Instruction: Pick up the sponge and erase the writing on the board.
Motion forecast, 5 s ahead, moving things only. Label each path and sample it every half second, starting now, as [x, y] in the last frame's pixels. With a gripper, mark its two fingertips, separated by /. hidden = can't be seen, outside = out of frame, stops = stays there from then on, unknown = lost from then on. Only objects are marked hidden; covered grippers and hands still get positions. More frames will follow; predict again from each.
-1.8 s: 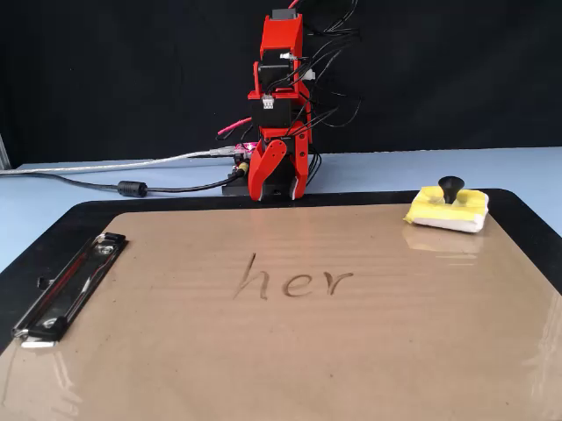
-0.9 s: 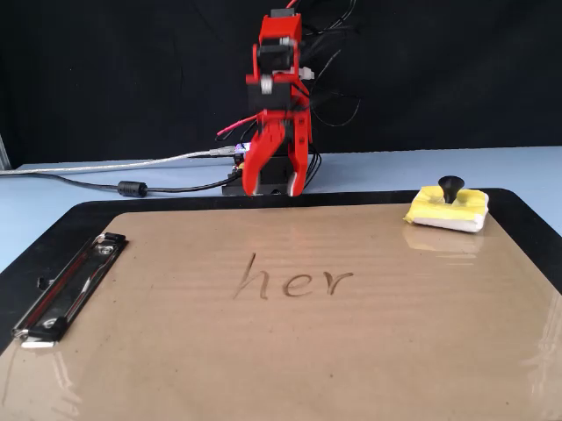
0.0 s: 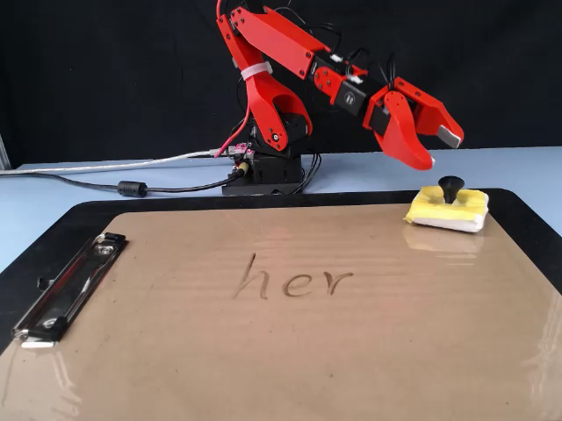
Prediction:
yellow and white sponge with black knob: [448, 208] [448, 208] [374, 218] [300, 229] [244, 236] [261, 230] [274, 225] [268, 225] [264, 229] [278, 238] [282, 241]
red robot gripper: [430, 166]/[458, 144] [457, 200]/[472, 185] [374, 211]/[393, 204] [290, 222]/[315, 222] [228, 230]/[255, 236] [246, 229]/[268, 232] [259, 228]/[277, 229] [252, 229]/[270, 230] [247, 232]/[265, 234] [263, 241]/[282, 241] [267, 243]/[287, 244]

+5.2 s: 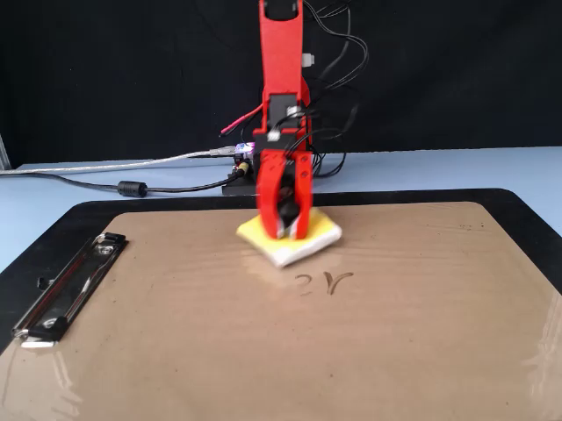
yellow and white sponge with black knob: [290, 235] [302, 237] [323, 246] [333, 258] [363, 266] [394, 234] [426, 202] [432, 196] stops
red robot gripper: [277, 237]/[296, 238] [294, 241]/[313, 241] [319, 250]/[338, 248] [328, 260]/[349, 257] [366, 268]/[385, 266] [408, 240]/[428, 227] [449, 211]/[471, 189] [306, 195]/[361, 178] [248, 192]/[292, 189] stops

